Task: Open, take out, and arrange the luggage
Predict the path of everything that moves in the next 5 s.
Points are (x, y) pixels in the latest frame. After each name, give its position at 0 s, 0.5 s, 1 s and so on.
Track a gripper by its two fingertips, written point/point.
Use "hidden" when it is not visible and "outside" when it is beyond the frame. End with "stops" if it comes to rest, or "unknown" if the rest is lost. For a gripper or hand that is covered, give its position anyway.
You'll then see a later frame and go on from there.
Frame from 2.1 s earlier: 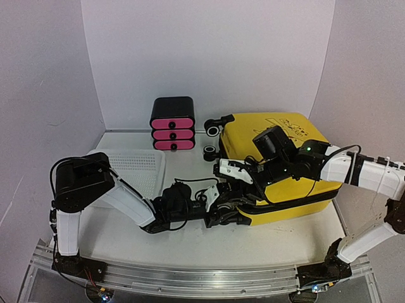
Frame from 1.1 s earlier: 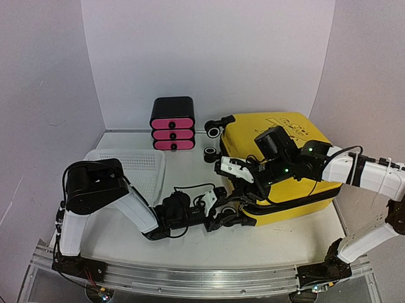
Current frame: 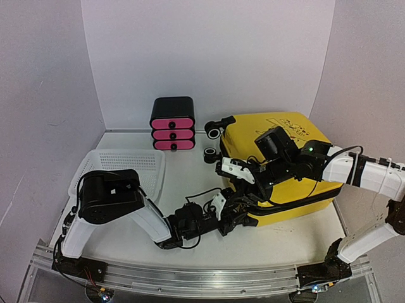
robot's left gripper: (238, 203)/(246, 212) (238, 203)/(243, 209) (239, 204)/(241, 206) (235, 200)/(242, 209) (238, 201)/(244, 210) (241, 202)/(247, 214) (248, 214)/(254, 233) (243, 194)/(253, 206) (244, 197)/(252, 207) (250, 201)/(251, 203) (246, 197)/(246, 197)
robot's right gripper: (230, 199)/(231, 182) (229, 198)/(231, 181) (229, 198)/(231, 180) (230, 199)/(232, 181) (231, 201)/(233, 183) (234, 204)/(234, 186) (238, 194)/(236, 180) (235, 189)/(234, 175) stops

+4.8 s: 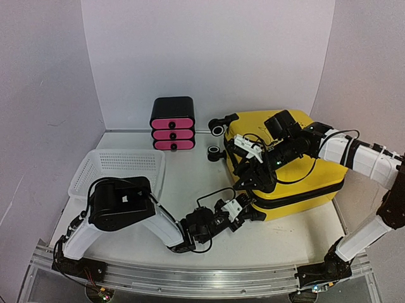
robot's left gripper: (248, 200)/(248, 200) (242, 198)/(249, 208) (247, 193)/(256, 203) (243, 202)/(252, 212) (246, 201)/(253, 209) (246, 201)/(253, 208) (249, 204)/(250, 205) (246, 201)/(247, 201) (242, 196)/(242, 196) (241, 195)/(241, 196) (236, 187)/(237, 187)

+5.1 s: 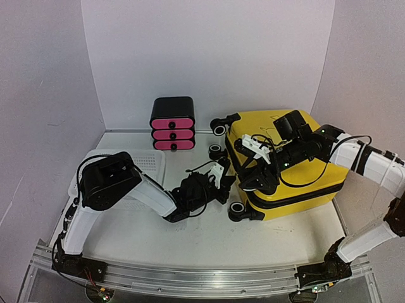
yellow suitcase: (282, 164) (282, 165) (282, 166) (284, 168) (282, 171) (284, 172) (287, 172) (290, 170) (287, 166) stops
white plastic basket: (118, 179) (118, 179) (117, 179) (116, 179) (112, 180) (109, 180) (106, 180) stops
robot's left gripper: (233, 177)/(233, 178) (220, 151)/(220, 151) (220, 143)/(221, 143) (223, 143)/(223, 143) (211, 153)/(211, 153) (221, 149)/(221, 149) (192, 131)/(202, 133) (188, 139)/(197, 142) (183, 153)/(194, 162) (217, 168)/(227, 182) (234, 155)/(242, 168)
robot's right gripper: (240, 186)/(240, 173) (242, 191)/(241, 177) (244, 193)/(243, 180) (247, 194)/(245, 180) (263, 216)/(257, 201) (270, 219)/(264, 204) (263, 212)/(260, 198) (233, 186)/(236, 176) (212, 153)/(228, 145) (304, 132)/(328, 135) (318, 150)/(339, 159)

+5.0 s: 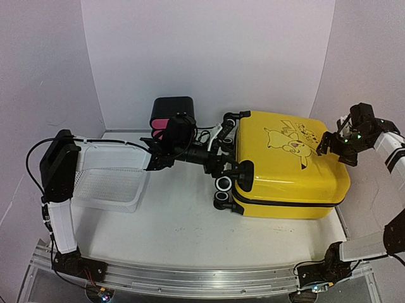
yellow suitcase: (287, 165) (287, 165) (286, 166) (275, 166) (268, 164) (268, 159) (269, 151) (267, 145) (267, 141) (267, 136) (268, 130)
robot's left gripper: (235, 155)/(242, 168) (238, 179)/(239, 185) (234, 184)/(236, 184) (207, 156)/(210, 155) (193, 132)/(196, 128) (199, 98)/(204, 92) (202, 88)/(207, 80) (200, 84)/(205, 76) (196, 81)/(205, 70) (153, 84)/(168, 81) (185, 158)/(203, 161)
robot's right gripper: (317, 150)/(338, 159) (316, 148)/(336, 158) (316, 149)/(336, 159) (318, 141)/(336, 145) (313, 139)/(327, 133) (313, 151)/(324, 124) (321, 123)/(342, 108) (317, 103)/(327, 99) (325, 89)/(326, 89) (322, 83)/(323, 83) (317, 76)/(318, 76)

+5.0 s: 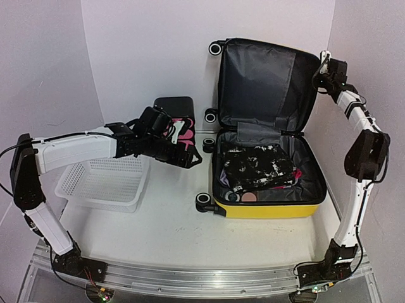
white plastic basket: (104, 180) (104, 180) (104, 180) (116, 184) (139, 189) stops
robot's left gripper: (183, 157)/(201, 161) (133, 160)/(156, 161) (128, 179)/(153, 178) (152, 193)/(172, 191) (175, 190)/(195, 189) (157, 159)/(180, 157) (142, 155)/(165, 152) (146, 162)/(170, 158) (189, 151)/(209, 138) (220, 161)/(237, 148) (232, 163)/(246, 154)
robot's right gripper: (317, 75)/(318, 75) (317, 74)/(318, 75) (304, 88)/(322, 91) (293, 94)/(314, 97) (294, 141)/(313, 147) (243, 169)/(261, 162) (230, 185)/(242, 174) (236, 179)/(238, 177) (243, 169)/(245, 168) stops

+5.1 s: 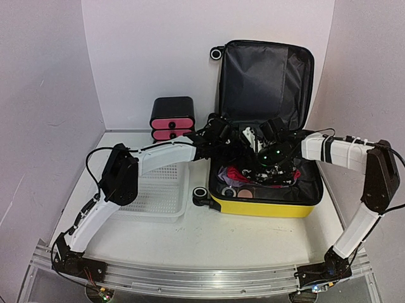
black and white patterned garment: (261, 162) (259, 161) (244, 162) (203, 163) (177, 171) (161, 180) (157, 180) (157, 181) (157, 181) (154, 181) (154, 181)
robot's left gripper: (235, 161)/(247, 154) (240, 156)/(243, 155) (234, 145)/(237, 144) (189, 149)/(192, 149) (156, 152)/(159, 152) (130, 170)/(133, 170) (125, 180)/(128, 181) (137, 194)/(139, 193) (138, 193)/(141, 192) (135, 194)/(138, 193) (135, 195)/(138, 194)
robot's right gripper: (245, 166)/(247, 166) (240, 160)/(258, 155) (270, 137)/(293, 134) (264, 146)/(286, 143) (262, 149)/(284, 146) (256, 156)/(277, 154) (226, 169)/(247, 166) (188, 166)/(208, 174) (196, 177)/(209, 182) (188, 196)/(195, 198) (182, 197)/(188, 198)

